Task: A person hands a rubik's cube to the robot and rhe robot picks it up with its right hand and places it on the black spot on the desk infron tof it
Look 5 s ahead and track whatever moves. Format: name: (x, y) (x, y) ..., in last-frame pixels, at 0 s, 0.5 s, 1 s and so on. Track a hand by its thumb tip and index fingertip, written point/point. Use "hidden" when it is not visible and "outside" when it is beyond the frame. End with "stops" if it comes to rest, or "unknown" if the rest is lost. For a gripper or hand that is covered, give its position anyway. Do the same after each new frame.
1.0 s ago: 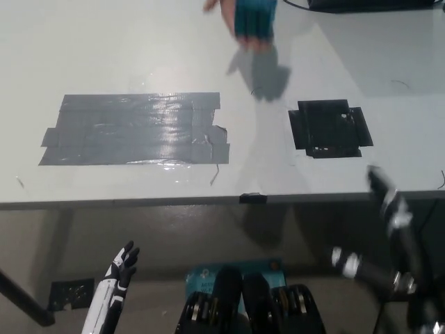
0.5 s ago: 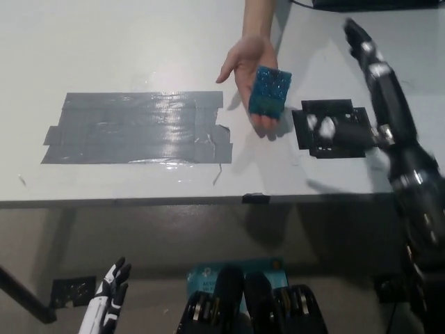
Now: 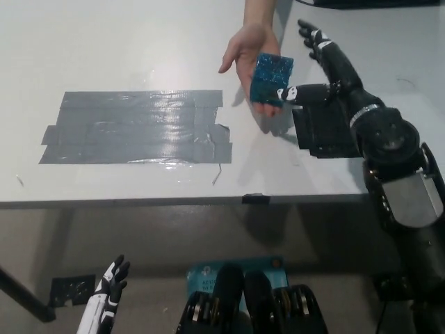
blue cube: (271, 80) (276, 75) (285, 71) (287, 71) (300, 58) (324, 40) (346, 70) (337, 104) (330, 110) (329, 110) (326, 111)
left robot hand: (125, 281)/(122, 255) (127, 273)/(124, 247) (129, 270)/(127, 244) (137, 271)/(132, 241) (140, 269)/(134, 239) (142, 268)/(135, 239) (143, 271)/(135, 241) (144, 272)/(136, 242) (143, 272)/(135, 242) (142, 264)/(136, 235) (140, 259)/(137, 231)
right robot hand: (276, 94)/(299, 21) (287, 96)/(302, 35) (276, 81)/(288, 18) (279, 88)/(288, 27) (289, 77)/(303, 20) (316, 48)/(345, 4) (340, 71)/(364, 28) (327, 108)/(349, 65) (315, 96)/(348, 31) (333, 68)/(398, 4) (338, 199)/(384, 106)
human hand: (220, 72)/(259, 113) (227, 68)/(264, 108) (235, 64)/(273, 104) (237, 63)/(275, 105) (242, 55)/(279, 101) outside outside outside outside outside outside

